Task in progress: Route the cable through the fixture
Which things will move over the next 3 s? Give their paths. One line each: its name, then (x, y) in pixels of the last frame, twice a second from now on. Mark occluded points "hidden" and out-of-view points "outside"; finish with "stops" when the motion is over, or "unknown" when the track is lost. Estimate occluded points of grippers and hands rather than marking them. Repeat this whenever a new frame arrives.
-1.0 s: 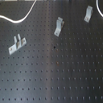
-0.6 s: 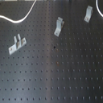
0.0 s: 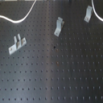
white cable: (95, 12) (94, 13) (94, 14) (94, 12) (93, 11) (93, 11) (92, 12)

